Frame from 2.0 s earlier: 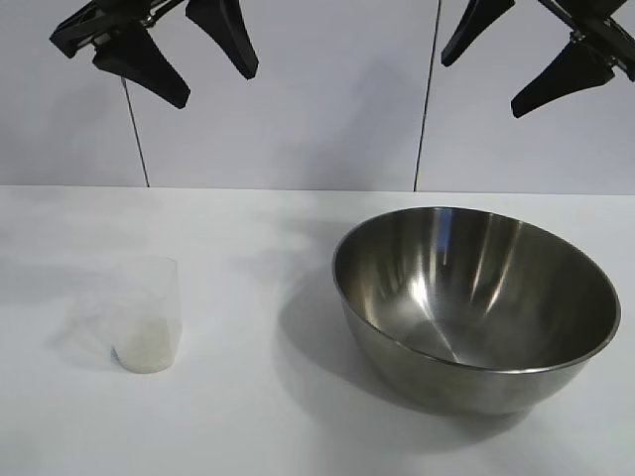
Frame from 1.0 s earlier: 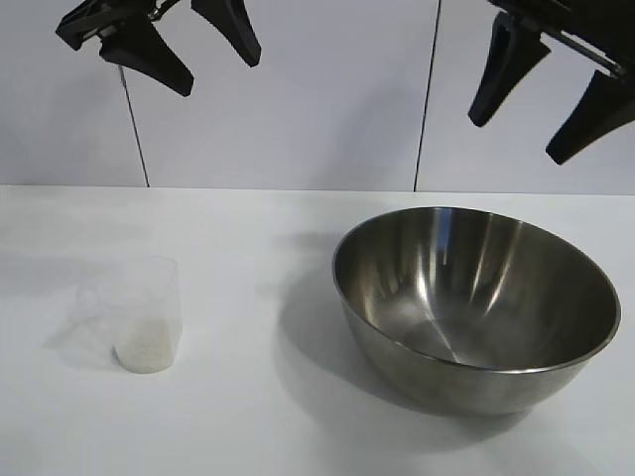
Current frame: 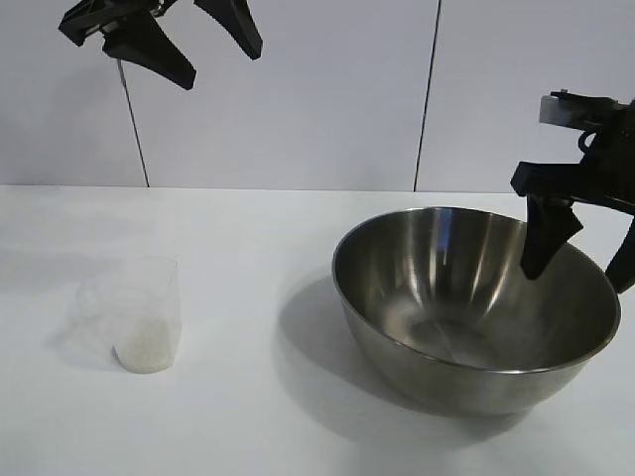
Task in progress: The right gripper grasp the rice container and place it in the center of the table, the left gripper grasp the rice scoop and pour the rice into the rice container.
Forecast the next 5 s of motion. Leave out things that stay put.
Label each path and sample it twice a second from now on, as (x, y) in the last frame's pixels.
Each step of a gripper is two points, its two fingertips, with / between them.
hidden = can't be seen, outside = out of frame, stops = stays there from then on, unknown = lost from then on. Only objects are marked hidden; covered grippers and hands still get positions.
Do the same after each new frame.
stainless steel bowl: (476, 308) (463, 308) (413, 302) (363, 297) (327, 305) stops
left gripper: (190, 86)/(257, 57) (190, 86)/(257, 57) (189, 90)/(256, 60) (188, 93)/(255, 64) (187, 98)/(254, 68) (187, 98)/(254, 68) (187, 98)/(254, 68) (182, 100)/(249, 74) (143, 80)/(210, 60) outside outside
right gripper: (530, 276)/(615, 289) (534, 304)/(560, 297) (497, 298)/(519, 292) (459, 292)/(479, 286) (428, 299)/(447, 292) (409, 271)/(482, 287) (505, 193)/(593, 218) (567, 144)/(633, 174) stops

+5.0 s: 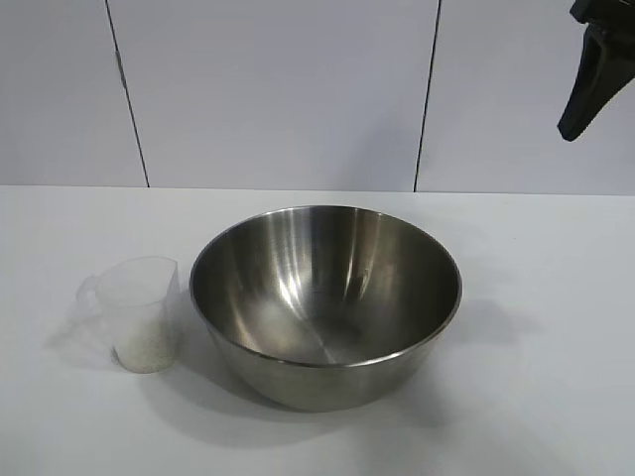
clear plastic measuring cup: (138, 312) (138, 312) (138, 312) (138, 312) (138, 312) (142, 311) (152, 308) (159, 306) (157, 305) (161, 308) (158, 301)
white rice: (145, 346) (145, 346) (145, 346) (145, 346) (145, 346) (149, 345) (158, 342) (165, 340) (161, 338) (167, 343) (166, 335)
left gripper: outside outside outside (51, 353)/(13, 346) (80, 325)/(42, 321) (96, 330)/(61, 323) (113, 317)/(82, 309) (126, 304)/(98, 295) (117, 291)/(103, 283) (120, 292)/(114, 286) (117, 285)/(112, 279)
right gripper: (567, 139)/(633, 170) (564, 136)/(633, 167) (562, 132)/(633, 165) (560, 129)/(633, 163) (560, 128)/(633, 163) (559, 127)/(633, 161) stops

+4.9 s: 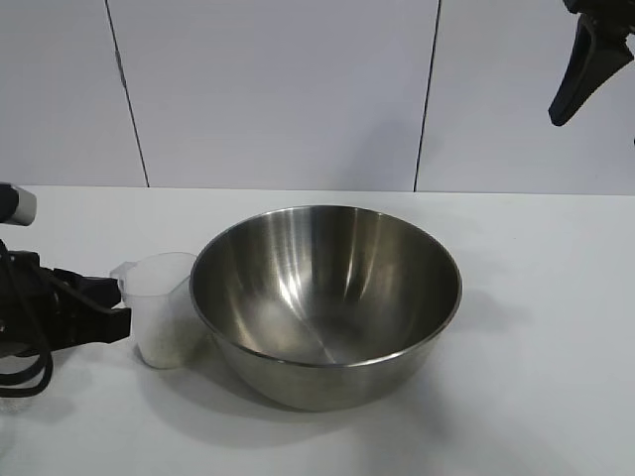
clear plastic measuring cup: (162, 308) (140, 260) (140, 252) (145, 204) (167, 139) (213, 144) (247, 119) (251, 120) (253, 118) (257, 106) (255, 100)
white rice: (169, 343) (152, 294) (155, 287) (160, 240) (178, 178) (220, 190) (242, 162) (240, 158) (235, 150) (241, 133) (240, 121)
left gripper: (121, 293)/(116, 287) (96, 245)/(92, 239) (95, 236)/(91, 231) (99, 185)/(95, 178) (120, 112)/(116, 104) (173, 108)/(169, 98) (204, 77)/(203, 67) (219, 71)/(215, 60) (231, 62)/(226, 51) (253, 49)/(249, 35) (264, 42)/(260, 28)

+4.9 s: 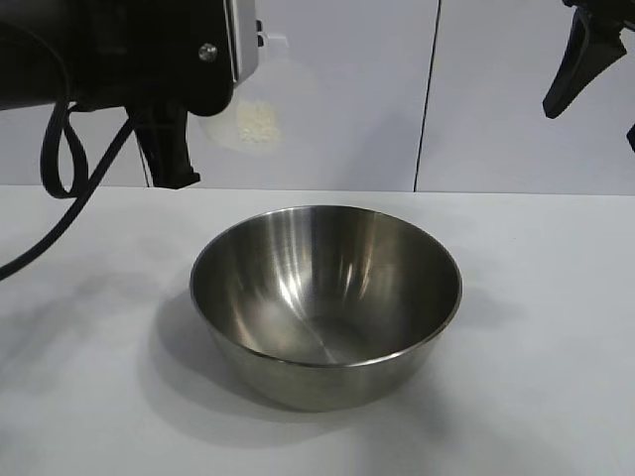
clear plastic measuring cup: (256, 101) (251, 91) (281, 90) (278, 90) (275, 91) (272, 78) (274, 69) (253, 59) (190, 54) (122, 74) (75, 132)
white rice: (241, 124) (237, 108) (286, 149) (303, 243) (319, 331) (325, 334) stops
left gripper: (265, 43)/(261, 29) (257, 38)/(254, 27) (296, 31)/(295, 20) (301, 25)/(302, 15) (305, 20)/(308, 10) (299, 7)/(302, 2) (291, 2)/(291, 0) (250, 1)/(247, 0) (163, 5)/(159, 0) (71, 26)/(67, 18) (20, 107)/(15, 100)

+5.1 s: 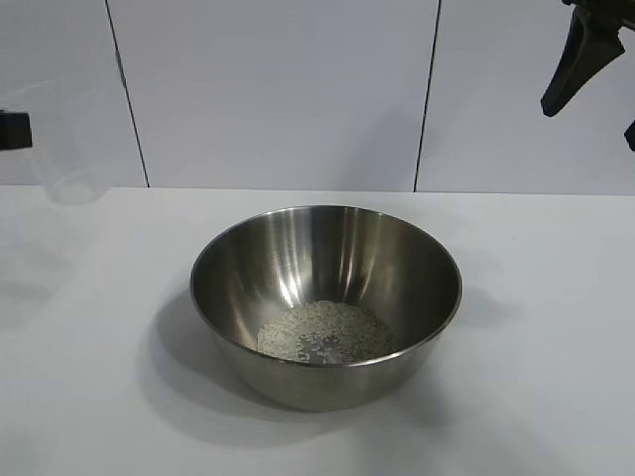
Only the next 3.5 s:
clear plastic measuring cup: (67, 141) (90, 226) (90, 277) (107, 279) stops
left gripper: (12, 120)/(7, 113) (39, 210)/(34, 203) (46, 259)/(40, 252) (52, 270)/(30, 262) (30, 222)/(9, 208) (6, 132)/(41, 113) (64, 94)/(129, 74) (146, 113)/(220, 70)
right gripper: (548, 114)/(633, 149) (548, 114)/(633, 149) (548, 115)/(633, 149) (548, 115)/(633, 149) (548, 115)/(633, 149) (547, 116)/(632, 149) (524, 106)/(602, 151) (514, 103)/(590, 153)

